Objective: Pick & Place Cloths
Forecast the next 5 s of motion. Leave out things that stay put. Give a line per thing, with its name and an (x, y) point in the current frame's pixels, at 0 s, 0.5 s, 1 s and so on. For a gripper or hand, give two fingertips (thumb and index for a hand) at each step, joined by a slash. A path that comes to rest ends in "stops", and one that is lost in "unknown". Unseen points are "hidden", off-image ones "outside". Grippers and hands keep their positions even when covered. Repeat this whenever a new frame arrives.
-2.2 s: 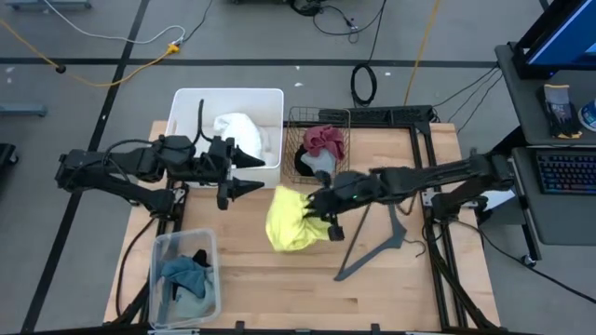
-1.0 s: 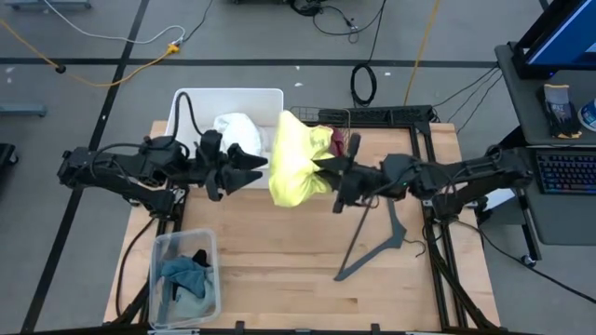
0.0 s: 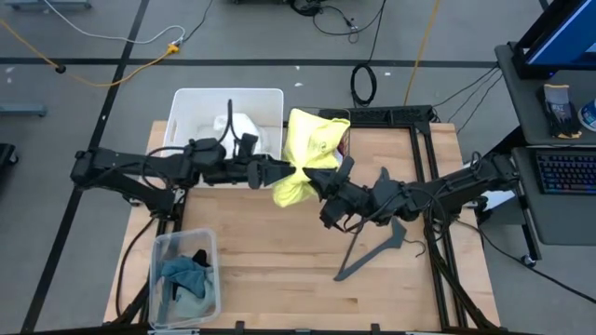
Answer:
yellow cloth: (309, 155) (312, 162) (314, 159) (310, 153) (277, 143) (245, 133) (218, 126) (223, 136) (224, 139) (224, 139) (213, 141)
robot's left gripper: (295, 165)/(295, 169) (305, 170)/(305, 172) (305, 167)/(305, 168) (303, 159)/(303, 160) (272, 118)/(273, 118) (229, 113)/(231, 114) (219, 121)/(222, 121) (225, 133)/(227, 133) (221, 140)/(231, 140) (220, 142)/(236, 141) (214, 131)/(228, 131)
robot's right gripper: (302, 172)/(303, 171) (298, 179)/(298, 178) (298, 189)/(298, 187) (305, 185)/(307, 179) (318, 182)/(322, 174) (320, 180)/(325, 172) (319, 178)/(325, 170) (320, 178)/(325, 170) (320, 178)/(325, 170) (320, 178)/(325, 170) (329, 172)/(335, 164)

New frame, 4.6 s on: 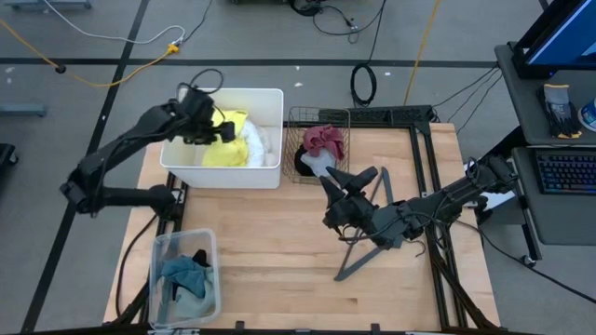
yellow cloth: (223, 139) (210, 142) stops
robot's left gripper: (218, 139)/(234, 138) (211, 131)/(224, 132) (208, 136)/(216, 146) (216, 146)/(212, 165) (231, 171)/(223, 196) (222, 189)/(211, 213) (214, 189)/(203, 212) (227, 197)/(219, 218) (231, 201)/(224, 222) stops
robot's right gripper: (321, 176)/(327, 169) (333, 170)/(339, 162) (350, 187)/(353, 176) (364, 179)/(367, 168) (376, 174)/(379, 164) (380, 180)/(382, 171) (390, 181)/(392, 172) (389, 180)/(392, 171) (387, 183)/(390, 175) (378, 192)/(380, 185) (383, 220)/(381, 211)

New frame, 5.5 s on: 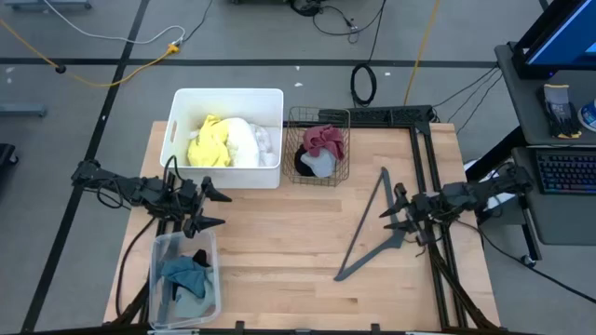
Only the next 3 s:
blue-gloved hand: outside outside outside outside (588, 291)/(570, 288) (573, 258)/(552, 256) (559, 225)/(533, 223)

